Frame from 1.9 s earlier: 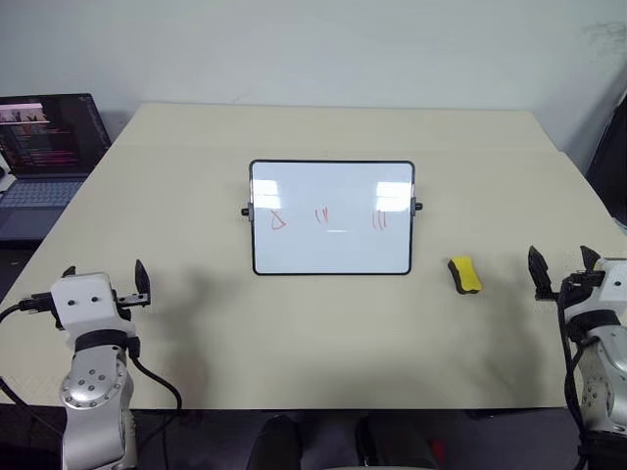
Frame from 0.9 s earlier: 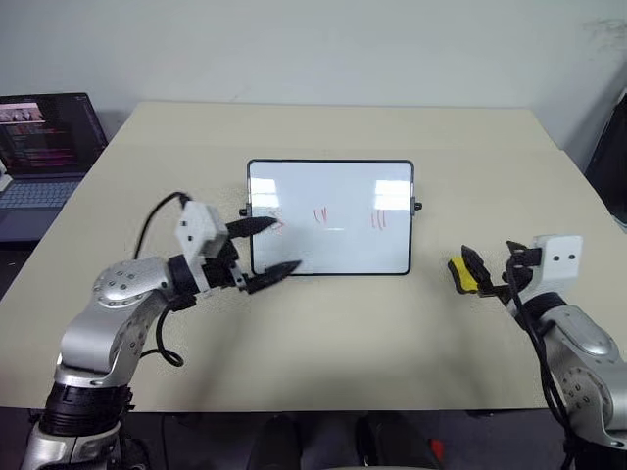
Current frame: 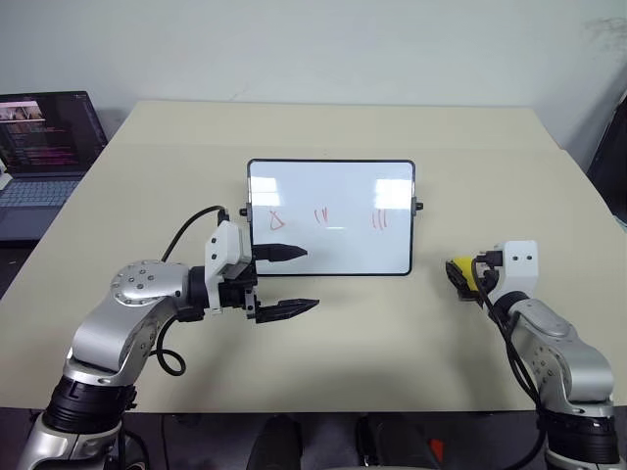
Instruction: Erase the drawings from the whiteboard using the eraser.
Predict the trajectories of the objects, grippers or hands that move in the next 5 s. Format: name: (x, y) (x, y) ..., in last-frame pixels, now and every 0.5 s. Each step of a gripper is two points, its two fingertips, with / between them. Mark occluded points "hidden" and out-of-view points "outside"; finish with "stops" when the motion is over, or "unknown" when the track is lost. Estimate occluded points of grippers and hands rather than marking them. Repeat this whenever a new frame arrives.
yellow and black eraser: (464, 275) (468, 274) (468, 269) (374, 247) hidden (285, 229) hidden hidden hidden hidden hidden
left gripper: (308, 253)/(319, 302) (304, 255)/(316, 304) (287, 267)/(304, 312) (218, 263)/(249, 295) (210, 255)/(239, 288) (234, 245)/(257, 283) (233, 249)/(255, 287) (233, 252)/(254, 291) (234, 256)/(253, 295) (238, 255)/(257, 294) (233, 258)/(253, 297)
right gripper: (446, 261)/(482, 256) (453, 260)/(474, 257) (452, 258)/(474, 253) (350, 250)/(362, 231) (275, 224)/(283, 209) (276, 235)/(282, 219) (274, 236)/(279, 220) (271, 238)/(275, 222) (275, 235)/(279, 218) (281, 243)/(285, 226) (267, 255)/(270, 238)

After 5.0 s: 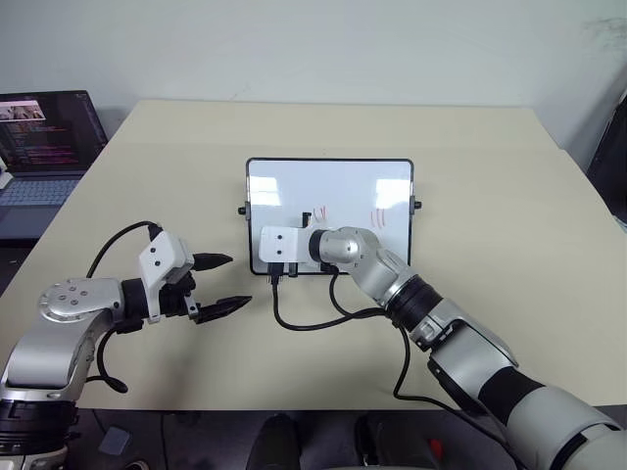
yellow and black eraser: hidden (317, 239) (325, 220) (327, 215) (329, 217) (330, 214) (320, 232) (389, 254) (387, 200) (391, 200) (383, 228)
left gripper: (233, 258)/(253, 297) (243, 249)/(262, 289) (259, 230)/(277, 269) (255, 239)/(274, 278) (254, 242)/(272, 281) (254, 243)/(272, 281) (262, 237)/(280, 276) (299, 228)/(312, 273) (298, 228)/(311, 271) (295, 232)/(309, 274) (294, 234)/(308, 276)
right gripper: (267, 255)/(270, 238) (297, 243)/(305, 224) (309, 222)/(319, 206) (313, 217)/(324, 201) (315, 219)/(326, 204) (316, 216)/(327, 202) (306, 234)/(315, 218) (371, 254)/(383, 239) (370, 198)/(384, 184) (376, 199)/(390, 185) (369, 228)/(380, 213)

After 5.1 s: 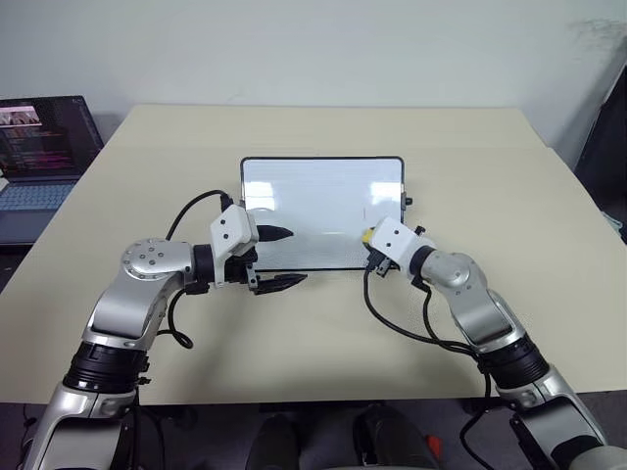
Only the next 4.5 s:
yellow and black eraser: (378, 242) (382, 212) (381, 198) (370, 219) (371, 230) (379, 218) (408, 234) (454, 257) (461, 261) (465, 265)
left gripper: (294, 234)/(308, 276) (293, 234)/(307, 276) (290, 237)/(305, 278) (289, 236)/(304, 277) (290, 232)/(305, 274) (291, 233)/(306, 274) (314, 235)/(325, 281) (349, 242)/(352, 292) (350, 245)/(355, 295) (254, 244)/(289, 267)
right gripper: (363, 243)/(373, 227) (367, 213)/(378, 198) (366, 198)/(378, 182) (357, 221)/(366, 206) (357, 232)/(365, 216) (364, 220)/(374, 204) (392, 231)/(406, 219) (440, 249)/(460, 244) (440, 238)/(478, 235) (405, 282)/(444, 266)

